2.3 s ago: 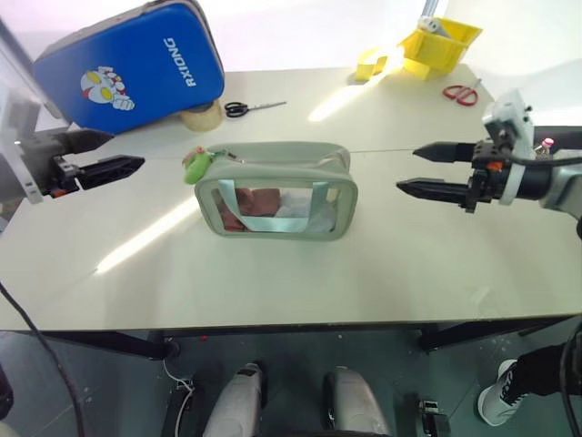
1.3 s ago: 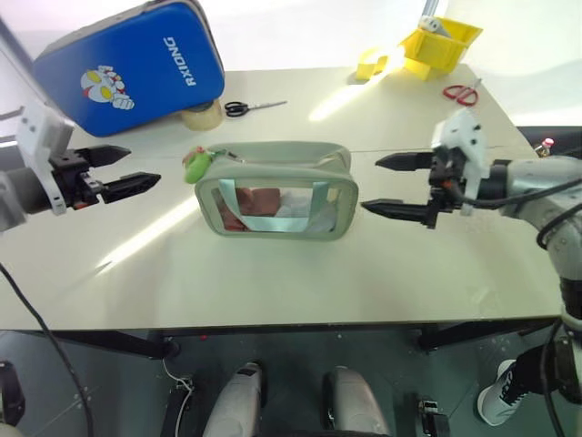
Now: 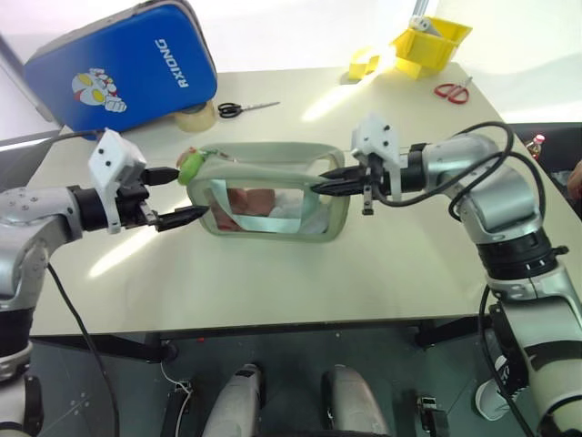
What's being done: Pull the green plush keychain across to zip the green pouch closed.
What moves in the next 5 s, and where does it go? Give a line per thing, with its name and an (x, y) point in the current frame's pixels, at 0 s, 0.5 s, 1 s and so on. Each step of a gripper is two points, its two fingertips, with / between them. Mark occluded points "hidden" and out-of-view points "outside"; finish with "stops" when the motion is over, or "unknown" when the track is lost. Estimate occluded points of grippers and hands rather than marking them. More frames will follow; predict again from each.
green plush keychain: (190, 166) (195, 163) (200, 153) (195, 142) (196, 137) (198, 145) (199, 148) (199, 150) (201, 149) (199, 146) (202, 129)
left gripper: (180, 173)/(209, 208) (187, 178)/(199, 186) (196, 166)/(202, 158) (194, 158)/(198, 151) (183, 148)/(188, 142) (187, 161)/(197, 137) (188, 160)/(197, 136) (185, 151)/(191, 138) (195, 159)/(199, 142) (197, 156)/(201, 143) (201, 131)/(204, 127)

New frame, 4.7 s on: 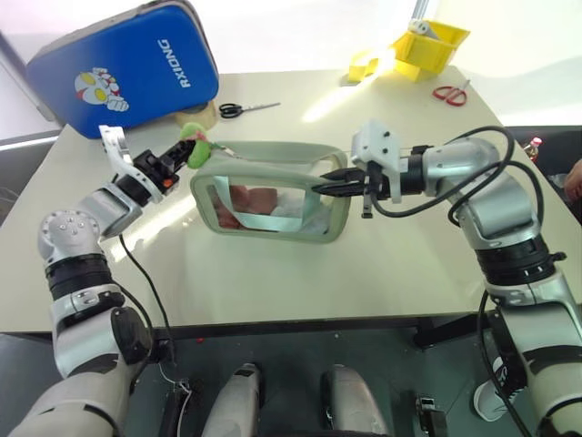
green plush keychain: (196, 145) (210, 134) (232, 146) (236, 151) (235, 152) (236, 150) (241, 147) (247, 146) (246, 148) (274, 132) (340, 120)
left gripper: (194, 148)/(197, 141) (204, 131)/(211, 129) (213, 130)/(230, 136) (195, 125)/(220, 139) (197, 156)/(220, 182) (204, 180)/(212, 188) (209, 183)/(212, 186) (214, 182)/(217, 186) (214, 184)/(217, 188) stops
right gripper: (319, 176)/(311, 188) (321, 175)/(313, 187) (322, 175)/(314, 187) (320, 175)/(312, 187) (320, 176)/(312, 188) (321, 176)/(313, 188) (289, 155)/(281, 186) (236, 121)/(229, 183) (234, 138)/(232, 168) (268, 128)/(263, 137) (331, 117)/(327, 123)

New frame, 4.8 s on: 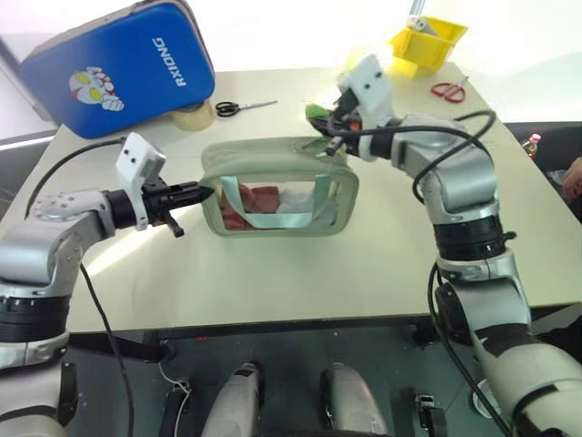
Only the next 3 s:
green plush keychain: (322, 117) (366, 123) (370, 166) (360, 203) (357, 211) stops
left gripper: (211, 188)/(215, 191) (212, 187)/(215, 191) (210, 187)/(213, 190) (208, 186)/(211, 190) (179, 187)/(192, 196) (132, 189)/(159, 208) (121, 208)/(156, 223)
right gripper: (313, 115)/(308, 120) (358, 120)/(354, 127) (364, 160)/(361, 168) (373, 176)/(352, 180) (380, 169)/(351, 181) (372, 168)/(351, 197) (380, 171)/(354, 198)

